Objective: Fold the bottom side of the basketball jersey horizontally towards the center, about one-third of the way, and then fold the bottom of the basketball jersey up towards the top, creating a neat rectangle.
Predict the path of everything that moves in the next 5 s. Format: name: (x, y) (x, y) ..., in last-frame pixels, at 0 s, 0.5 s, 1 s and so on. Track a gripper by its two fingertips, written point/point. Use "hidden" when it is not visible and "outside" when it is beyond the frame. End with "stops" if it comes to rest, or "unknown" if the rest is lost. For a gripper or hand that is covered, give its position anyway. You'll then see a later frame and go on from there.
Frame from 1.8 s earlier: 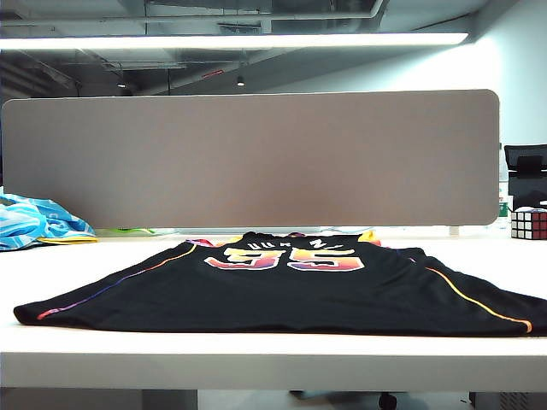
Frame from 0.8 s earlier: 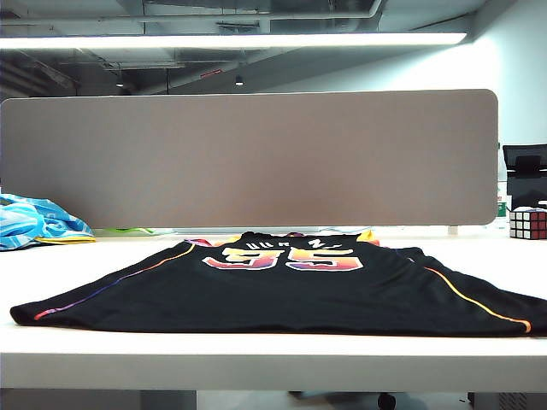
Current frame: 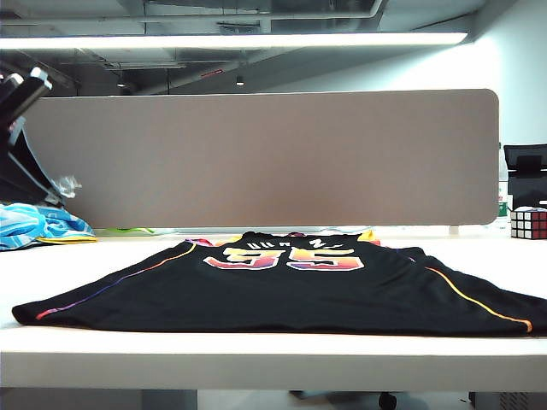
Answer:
black basketball jersey: (291, 289) (291, 289) (291, 289) (291, 289) (291, 289) (292, 289) (287, 292) (281, 295) (270, 298) (275, 279) (292, 258)
robot's left gripper: (62, 207)/(66, 203) (43, 238)/(85, 204) (37, 281)/(82, 247) (1, 312)/(55, 278) (1, 317)/(55, 283) (43, 325)/(90, 288) (77, 323)/(99, 307) (53, 299)/(58, 295) (11, 140)/(17, 134) (70, 55)/(76, 49) (116, 172)/(120, 170)
robot's right gripper: outside (530, 213)/outside (516, 266)/outside (529, 285)/outside (519, 288)/outside (509, 287)/outside (487, 300)/(525, 326) (517, 284)/(520, 286) outside outside (483, 142)/(486, 143)

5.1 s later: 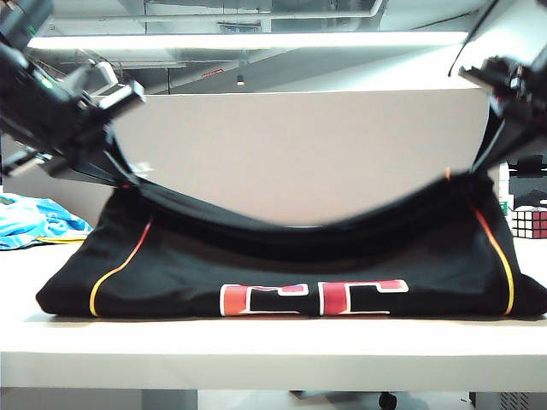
black basketball jersey: (295, 260) (299, 281) (299, 281) (299, 281) (299, 281) (298, 283) (296, 269) (294, 233) (326, 251) (332, 271) (332, 275)
robot's left gripper: (132, 185)/(136, 183) (132, 170)/(161, 160) (76, 250)/(114, 233) (42, 299)/(84, 284) (60, 314)/(100, 296) (86, 321)/(99, 312) (62, 270)/(66, 266) (57, 131)/(62, 126) (176, 183)/(179, 181) (157, 198)/(183, 192) (112, 78)/(136, 68)
robot's right gripper: (475, 172)/(477, 172) (463, 167)/(492, 182) (512, 197)/outside (526, 250)/outside (488, 282)/(533, 320) (481, 308)/(492, 316) (519, 257)/(524, 260) outside (470, 174)/(474, 176) (431, 149)/(463, 167) (482, 47)/(489, 51)

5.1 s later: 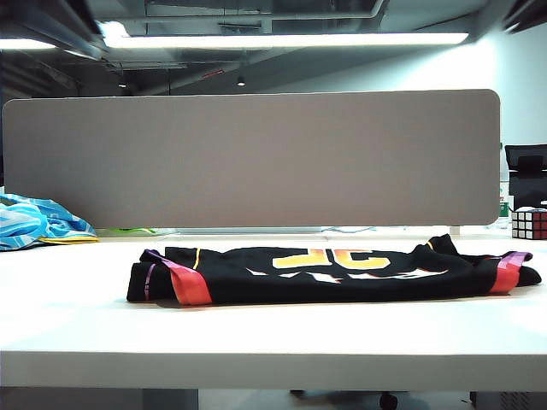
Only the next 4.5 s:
robot's left gripper: (94, 56)/(107, 50) (8, 76)/(11, 74) outside outside outside outside outside outside outside outside
robot's right gripper: (506, 26)/(513, 30) outside outside outside outside outside outside outside outside outside

